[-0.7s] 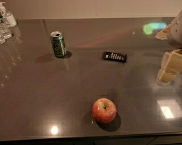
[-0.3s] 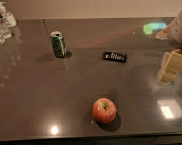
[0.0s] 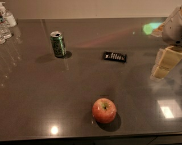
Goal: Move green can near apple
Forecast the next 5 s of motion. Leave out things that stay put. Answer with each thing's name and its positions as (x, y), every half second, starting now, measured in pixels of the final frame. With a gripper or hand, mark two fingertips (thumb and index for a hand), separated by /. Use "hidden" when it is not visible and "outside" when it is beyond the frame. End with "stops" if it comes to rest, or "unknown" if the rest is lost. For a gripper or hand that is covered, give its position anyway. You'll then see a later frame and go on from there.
robot gripper: (154, 79)/(152, 34) (139, 69)/(141, 29) (122, 59)/(127, 24) (106, 52)/(114, 22) (94, 48)/(103, 21) (83, 46)/(94, 21) (72, 44)/(85, 22) (61, 46)/(72, 24) (49, 49)/(60, 26) (49, 49)/(58, 29) (51, 45)/(55, 35)
human hand: outside outside (49, 11)/(46, 13) (78, 7)/(75, 9) (105, 6)/(103, 7) (132, 5)/(130, 7) (158, 5)/(157, 7) outside outside outside outside

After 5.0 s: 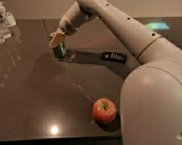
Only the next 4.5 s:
green can: (58, 45) (65, 46) (73, 47) (82, 50) (95, 58) (106, 66) (106, 71) (103, 75) (101, 76) (100, 77)
robot gripper: (51, 45)/(55, 35) (59, 46)/(62, 35) (67, 47)/(70, 35) (78, 51)/(79, 37) (92, 59)/(92, 45) (102, 68)/(101, 52) (102, 74)/(101, 57) (99, 77)/(99, 60) (97, 78)/(97, 62) (96, 79)/(96, 63)

